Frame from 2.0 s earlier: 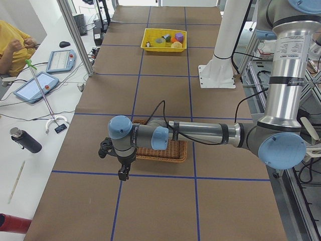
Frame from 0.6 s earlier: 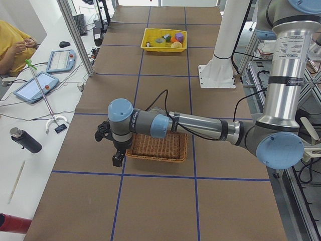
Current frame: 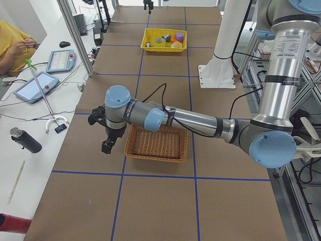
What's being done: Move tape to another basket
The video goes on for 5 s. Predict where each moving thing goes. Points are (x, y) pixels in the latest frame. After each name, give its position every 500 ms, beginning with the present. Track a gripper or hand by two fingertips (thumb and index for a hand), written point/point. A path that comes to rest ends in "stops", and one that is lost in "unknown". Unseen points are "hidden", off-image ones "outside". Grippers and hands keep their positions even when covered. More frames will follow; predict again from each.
yellow tape roll: (160, 43) (160, 43) (160, 43) (160, 43) (160, 43) (155, 42) (149, 41) (145, 43) (144, 53) (144, 58) (144, 63)
human hand on the left: (24, 42)/(27, 45) (24, 42)/(27, 45) (24, 42)/(27, 45) (26, 43)/(29, 45) (28, 43)/(31, 46) stops
robot's left gripper: (108, 152)/(119, 138) (107, 152)/(118, 137) (108, 152)/(119, 138) (108, 152)/(119, 138) (108, 152)/(119, 138) (108, 153)/(119, 139) (108, 154)/(119, 140) (106, 149)/(118, 135) (108, 135)/(119, 122) (116, 106)/(125, 94) (128, 82)/(136, 70)
robot's right gripper: (149, 14)/(145, 10) (152, 28)/(148, 24) (155, 37)/(152, 33) (158, 41)/(155, 37) (157, 41)/(156, 40) (154, 37)/(153, 36) (147, 33)/(146, 32) (143, 40)/(143, 39) (143, 51)/(143, 50) (142, 57)/(142, 56) (142, 62)/(142, 61)

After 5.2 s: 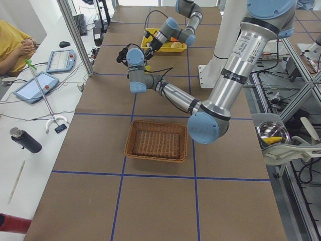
yellow tape roll: (144, 65) (145, 65) (146, 64) (146, 64) (146, 65) (146, 65) hidden hidden hidden hidden (144, 113)
robot's left gripper: (132, 76)/(140, 65) (136, 72)/(144, 61) (139, 72)/(146, 61) (141, 70)/(146, 63) (141, 70)/(146, 63) (141, 71)/(145, 65) (141, 73)/(145, 67) (138, 77)/(142, 70) (134, 84)/(136, 76) (132, 101)/(133, 92) (142, 122)/(141, 113)
robot's right gripper: (142, 63)/(141, 62) (142, 63)/(142, 62) (143, 63)/(143, 63) (144, 63)/(143, 63) (147, 63)/(145, 61) (149, 59)/(146, 57) (134, 46)/(133, 43) (128, 28)/(127, 22) (131, 14)/(129, 8) (142, 4)/outside (150, 2)/outside

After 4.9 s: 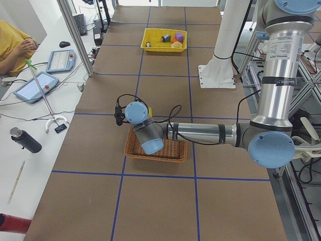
yellow tape roll: (143, 112) (145, 120) (147, 129) (148, 134) hidden hidden hidden (144, 135) hidden hidden (144, 135)
robot's left gripper: (140, 119)/(140, 110) (147, 136)/(146, 127) (147, 138)/(147, 129) (147, 142)/(146, 129) (145, 142)/(145, 126) (130, 129)/(132, 112) (113, 132)/(119, 116) (95, 154)/(106, 140) (100, 172)/(110, 157) (115, 181)/(123, 164) (122, 175)/(128, 158)

